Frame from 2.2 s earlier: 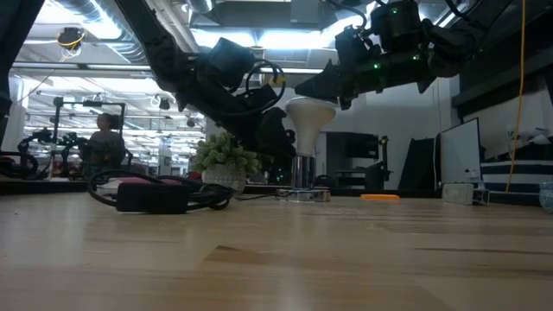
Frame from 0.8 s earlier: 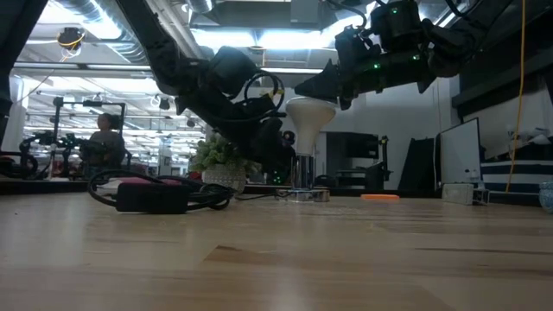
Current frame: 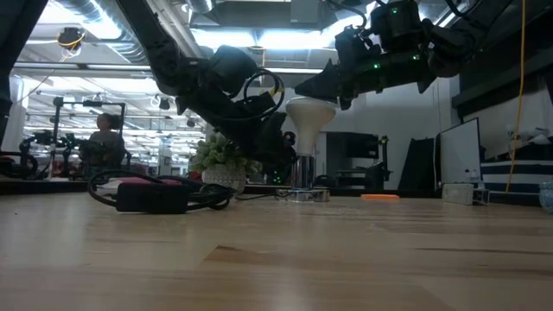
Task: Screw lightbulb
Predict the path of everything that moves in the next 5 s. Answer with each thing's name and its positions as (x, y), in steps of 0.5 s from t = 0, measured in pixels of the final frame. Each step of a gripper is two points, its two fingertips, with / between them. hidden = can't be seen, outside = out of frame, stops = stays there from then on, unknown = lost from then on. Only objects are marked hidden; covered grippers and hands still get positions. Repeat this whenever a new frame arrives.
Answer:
robot's left gripper: (280, 163)/(292, 161) (282, 170)/(293, 168) (284, 167)/(295, 165) (285, 165)/(296, 163) (283, 171)/(295, 169) (292, 170)/(304, 166) (290, 170)/(302, 167) (294, 145)/(306, 141) (300, 136)/(310, 134) (291, 160)/(299, 160) (296, 135)/(303, 125)

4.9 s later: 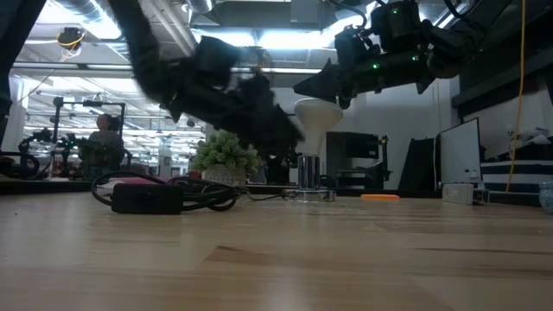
white light bulb: (316, 127) (316, 127) (316, 127) (316, 127) (316, 127) (316, 127) (316, 127) (315, 124) (308, 117) stops
robot's left gripper: (297, 147)/(305, 141) (306, 153)/(313, 141) (307, 143)/(313, 132) (304, 148)/(310, 135) (298, 146)/(305, 136) (314, 148)/(321, 139) (325, 144)/(331, 137) (325, 144)/(330, 139) (324, 133)/(328, 128) (309, 133)/(313, 127) (315, 130)/(320, 127)
robot's right gripper: (297, 87)/(298, 88) (297, 87)/(298, 88) (297, 87)/(298, 87) (297, 87)/(298, 88) (297, 86)/(298, 87) (297, 86)/(298, 87) (297, 87)/(298, 88) (300, 100)/(300, 101) (302, 80)/(302, 80) (321, 97)/(321, 98) (326, 135)/(327, 136)

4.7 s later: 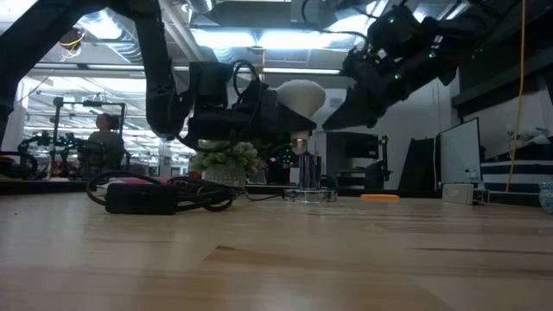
white light bulb: (301, 114) (307, 115) (311, 119) (313, 125) stops
robot's left gripper: (314, 133)/(317, 127) (317, 126)/(322, 123) (321, 136)/(327, 133) (324, 144)/(330, 143) (324, 147)/(329, 145) (324, 152)/(330, 150) (324, 153)/(330, 151) stops
robot's right gripper: (326, 118)/(326, 118) (327, 141)/(327, 141) (329, 147)/(329, 148) (330, 148)/(330, 149) (331, 147)/(332, 147) (318, 127)/(319, 127) (320, 131)/(320, 132) (330, 146)/(331, 146) (338, 155)/(338, 155) (344, 171)/(345, 172) (333, 191)/(333, 192)

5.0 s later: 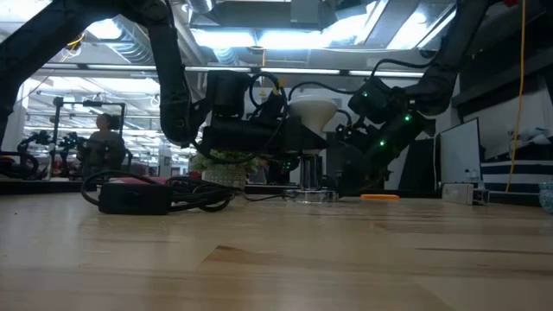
white light bulb: (313, 125) (316, 124) (313, 124) (312, 120) (341, 114) (477, 167) (542, 197) (546, 200) stops
black power cord with switch: (155, 194) (152, 194) (149, 194) (149, 194) (149, 194) (149, 194) (149, 194) (149, 194) (149, 194) (147, 194) (200, 196)
robot's left gripper: (323, 156)/(329, 154) (321, 158)/(327, 157) (321, 158)/(327, 157) (321, 153)/(328, 153) (322, 153)/(328, 152) (323, 132)/(329, 128) (331, 91)/(334, 82) (322, 26)/(313, 10) (274, 169)/(279, 160) (246, 195)/(253, 194) (243, 201)/(250, 201)
robot's right gripper: (333, 191)/(333, 192) (335, 195)/(336, 195) (335, 178)/(336, 179) (329, 132)/(330, 132) (309, 97)/(310, 98) (320, 103)/(320, 104) (387, 89)/(387, 90) (417, 109)/(417, 110) (397, 100)/(397, 102) (343, 146)/(343, 147) (330, 190)/(331, 190)

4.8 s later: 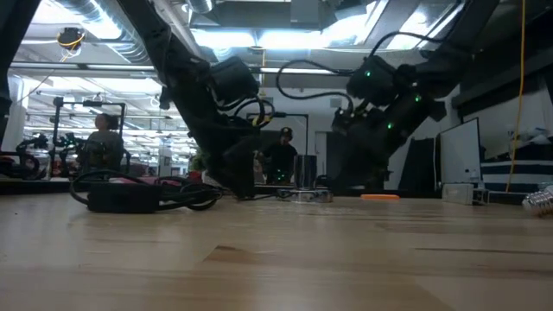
chrome lamp socket base: (305, 181) (297, 181) (292, 181) (292, 181) (293, 181) (298, 181) (302, 181) (308, 182) stops
black power cord with switch: (144, 194) (312, 201) (418, 204) (436, 203) (438, 203) (449, 204) (469, 203) (482, 199) stops
robot's left gripper: (241, 198)/(248, 199) (283, 211)/(293, 208) (292, 155)/(300, 151) (257, 155)/(265, 157) (270, 175)/(279, 175) (274, 197)/(282, 197) (269, 202)/(278, 204) (265, 198)/(273, 198) (280, 121)/(287, 116) (360, 33)/(364, 19) (437, 63)/(448, 53)
robot's right gripper: (333, 183)/(333, 184) (322, 179)/(323, 179) (322, 178)/(322, 178) (320, 165)/(319, 166) (322, 177)/(321, 177) (339, 197)/(339, 197) (336, 192)/(336, 192) (331, 184)/(332, 184) (337, 124)/(337, 124) (368, 58)/(368, 59) (396, 45)/(396, 46)

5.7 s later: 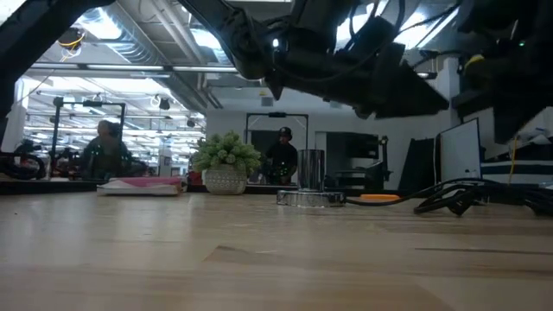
black power cord with switch: (486, 198) (486, 198) (486, 198) (483, 198) (477, 198) (471, 198) (471, 198) (471, 198) (472, 200) (467, 203) (432, 208)
robot's left gripper: (437, 106)/(446, 101) (429, 130)/(436, 128) (429, 136)/(436, 133) (431, 136)/(439, 134) (430, 138)/(438, 136) (452, 120)/(457, 120) (460, 109)/(464, 108) (453, 122)/(457, 122) stops
robot's right gripper: (508, 132)/(510, 132) (551, 147)/(551, 148) outside outside outside (494, 182)/(495, 183) outside outside outside outside outside

